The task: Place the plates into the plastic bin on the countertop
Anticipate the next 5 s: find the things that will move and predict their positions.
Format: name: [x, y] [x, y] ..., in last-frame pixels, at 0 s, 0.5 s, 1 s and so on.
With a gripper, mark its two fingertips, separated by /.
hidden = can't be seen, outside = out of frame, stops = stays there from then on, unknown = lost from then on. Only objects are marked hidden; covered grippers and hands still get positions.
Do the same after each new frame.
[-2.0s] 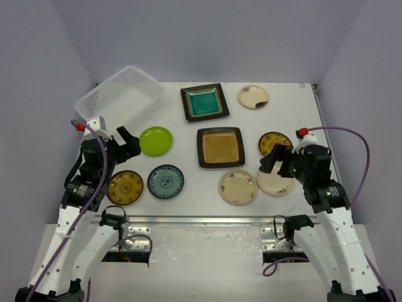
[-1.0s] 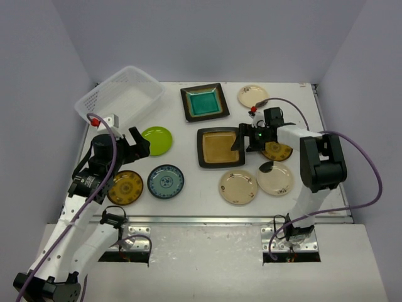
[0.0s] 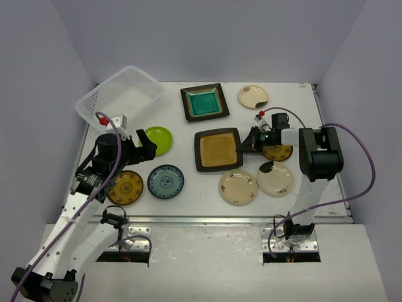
square amber plate with dark rim: [218, 150] [216, 149] [214, 148] [209, 146] [206, 137] [157, 80] [123, 76] [125, 98] [129, 106] stops
robot's left gripper: [133, 148]/[155, 146] [161, 156]/[178, 153] [175, 161]/[187, 155] [192, 156]/[194, 155] [193, 147]/[193, 146] [146, 90]/[146, 89] [110, 82]/[110, 81] [113, 102]/[114, 102] [114, 117]/[126, 102] [98, 101]/[113, 85] [105, 134]/[123, 122]
robot's right gripper: [236, 150]/[236, 150] [236, 140]/[236, 140] [234, 139]/[234, 139] [229, 136]/[229, 136] [230, 131]/[229, 137] [235, 135]/[238, 144] [236, 153]/[252, 150] [238, 161]/[253, 158] [236, 161]/[251, 159] [227, 145]/[243, 149] [215, 122]/[224, 136]

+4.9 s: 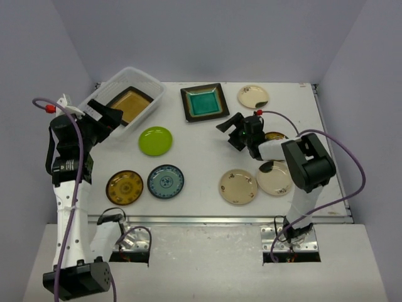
square teal plate with dark rim: [204, 102] [204, 102] [205, 104] [211, 122] [203, 129] [194, 136] [180, 131] [120, 107] [114, 98] [124, 102] [128, 105]
robot's left gripper: [104, 125]/[121, 112] [100, 144]/[120, 133] [104, 148]/[124, 137] [123, 148]/[142, 141] [149, 134]/[164, 128] [180, 132]/[180, 132] [165, 126]/[165, 125] [99, 114]/[100, 114] [100, 104]/[100, 103] [116, 108]/[116, 108] [114, 110]/[117, 97]
robot's right gripper: [218, 126]/[228, 139] [213, 111]/[216, 121] [213, 116]/[213, 116] [224, 129]/[224, 129] [220, 134]/[220, 134] [218, 136]/[218, 136] [223, 125]/[224, 132] [234, 139]/[244, 141] [235, 151]/[245, 151] [236, 154]/[245, 154] [236, 157]/[245, 157]

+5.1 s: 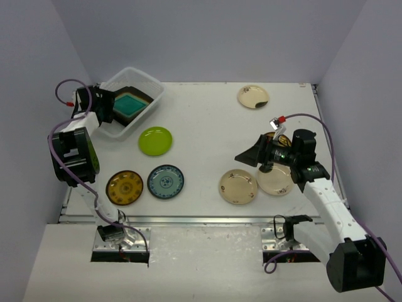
round blue patterned plate: [166, 182] [166, 182] [166, 182] [163, 182] [186, 160] [189, 156] [188, 154] [125, 91] [127, 102] [129, 108] [129, 108]
robot's left gripper: [114, 111]/[117, 95] [109, 116]/[117, 97] [101, 104]/[116, 88] [125, 153]/[142, 146] [134, 151]/[150, 146] [168, 158]/[174, 155] [175, 155]/[175, 155] [121, 103]/[121, 103] [117, 105]/[117, 104] [114, 116]/[124, 100] [117, 125]/[128, 109]
robot's right gripper: [236, 157]/[245, 157] [225, 155]/[237, 155] [182, 179]/[194, 175] [176, 177]/[179, 177] [200, 166]/[200, 166] [205, 151]/[205, 151] [202, 150]/[205, 150] [223, 151]/[236, 155] [226, 157]/[240, 162] [189, 149]/[202, 151] [170, 137]/[179, 140]

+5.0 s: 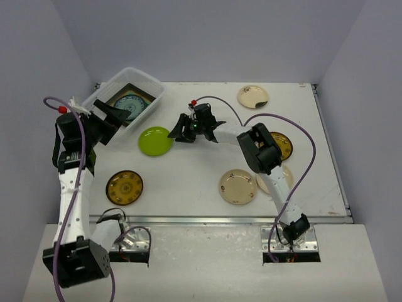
round lime green plate: [155, 141] [164, 148] [193, 149] [191, 153] [188, 150] [119, 98] [127, 105] [130, 106] stops
round yellow patterned plate: [124, 187] [124, 187] [124, 187] [124, 187] [124, 187] [124, 187] [124, 187] [124, 187] [124, 187] [130, 185] [174, 170]
robot's left gripper: [116, 126]/[129, 113] [121, 140]/[138, 132] [163, 153]/[176, 148] [173, 147]/[179, 145] [174, 140]/[174, 140] [104, 101]/[104, 101] [108, 108]/[114, 97] [108, 106]/[119, 89] [106, 121]/[124, 113] [115, 141]/[134, 134] [139, 152]/[153, 146]
robot's right gripper: [169, 137]/[176, 140] [179, 148]/[179, 148] [209, 144]/[209, 144] [204, 152]/[204, 152] [200, 146]/[211, 150] [228, 163]/[242, 166] [231, 171]/[246, 171] [199, 177]/[213, 174] [147, 180]/[158, 180] [140, 182]/[140, 182] [197, 152]/[197, 152]

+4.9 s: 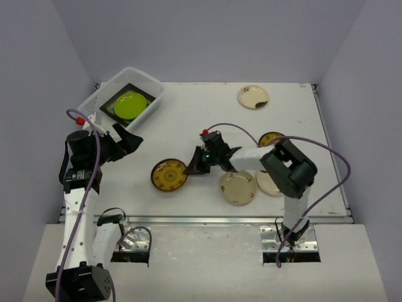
round yellow patterned plate: [169, 175] [188, 155] [189, 152] [147, 117] [123, 99] [129, 105] stops
cream floral plate: [238, 187] [238, 187] [238, 187] [238, 187] [238, 187] [238, 187] [238, 187] [238, 187] [227, 173] [194, 132] [132, 95]
robot's left gripper: [125, 146]/[142, 140] [167, 156]/[175, 151] [176, 153]/[176, 153] [130, 114]/[130, 114] [111, 106]/[113, 103] [113, 104]/[124, 88] [196, 147]/[213, 147] [216, 174]/[227, 176] [227, 177]/[227, 177] [181, 131]/[181, 131] [111, 95]/[111, 95]
robot's right gripper: [184, 172]/[184, 172] [205, 152]/[205, 152] [204, 151]/[205, 151] [227, 147]/[241, 152] [238, 159]/[254, 162] [239, 163]/[255, 165] [257, 161]/[278, 164] [257, 167]/[277, 167] stops

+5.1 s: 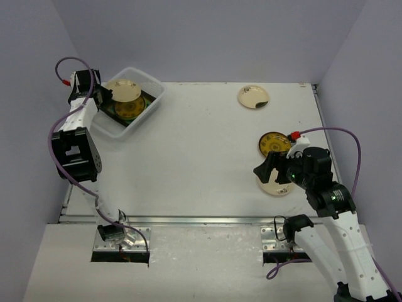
cream floral plate: [123, 91] [126, 106] stops
cream plate with dark patch: [253, 97] [253, 97] [253, 97] [253, 97] [253, 97] [251, 104] [207, 135] [186, 155] [147, 130] [117, 106] [124, 106]
robot's left gripper: [110, 96]/[110, 96] [109, 110]/[119, 95] [107, 106]/[119, 89] [133, 135]/[149, 130] [134, 145]/[151, 142] [134, 145]/[152, 142] [153, 152]/[167, 147] [168, 155]/[173, 154] [136, 130]/[136, 129] [104, 104]/[104, 103] [112, 109]/[124, 93]
robot's right gripper: [255, 169]/[274, 167] [253, 169]/[272, 167] [247, 160]/[266, 164] [253, 106]/[268, 117] [266, 94]/[274, 105] [264, 103]/[264, 103] [221, 132]/[221, 132] [198, 146]/[198, 146] [209, 146]/[225, 147] [230, 161]/[248, 161] [232, 162]/[251, 161]

